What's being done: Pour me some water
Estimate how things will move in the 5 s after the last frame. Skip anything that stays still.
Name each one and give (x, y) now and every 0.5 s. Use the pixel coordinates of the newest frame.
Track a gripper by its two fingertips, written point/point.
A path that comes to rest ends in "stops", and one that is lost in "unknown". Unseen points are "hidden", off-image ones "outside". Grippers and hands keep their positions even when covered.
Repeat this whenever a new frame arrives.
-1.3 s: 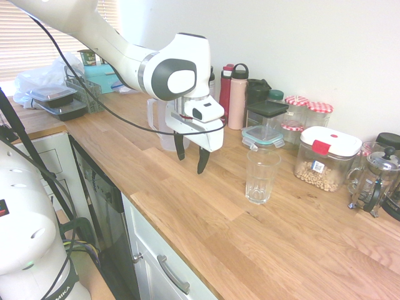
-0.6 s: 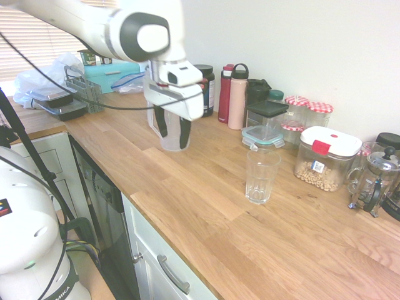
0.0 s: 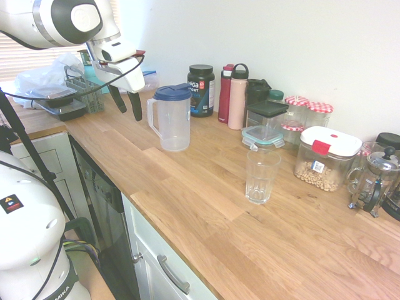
clear pitcher with blue lid: (172, 118) (172, 118) (171, 118) (171, 117) (171, 116) (174, 116) (176, 117) (196, 158) (241, 186) (279, 178) (296, 170)
gripper: (140, 116)/(125, 109) (152, 115)/(140, 109) (158, 113)/(149, 108) (156, 111)/(151, 108) (156, 110)/(155, 109) (151, 93)/(150, 92) (163, 105)/(160, 105) (191, 146)/(188, 146) (242, 182)/(239, 182) (295, 148)/(291, 148) (303, 134)/(299, 134)

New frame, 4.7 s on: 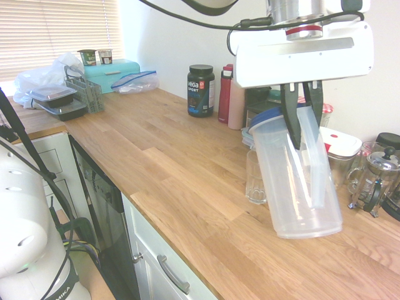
clear pitcher with blue lid: (296, 171) (297, 168) (299, 166) (295, 161) (294, 181) (288, 191) (244, 164) (183, 124) (172, 116) stops
gripper: (307, 139)/(303, 140) (304, 134)/(301, 134) (300, 128)/(296, 129) (299, 128)/(296, 128) (297, 153)/(293, 153) (291, 179)/(288, 178) (239, 182)/(236, 181) (159, 118)/(157, 117) (158, 98)/(156, 97) (156, 104)/(155, 104) (157, 110)/(156, 109)

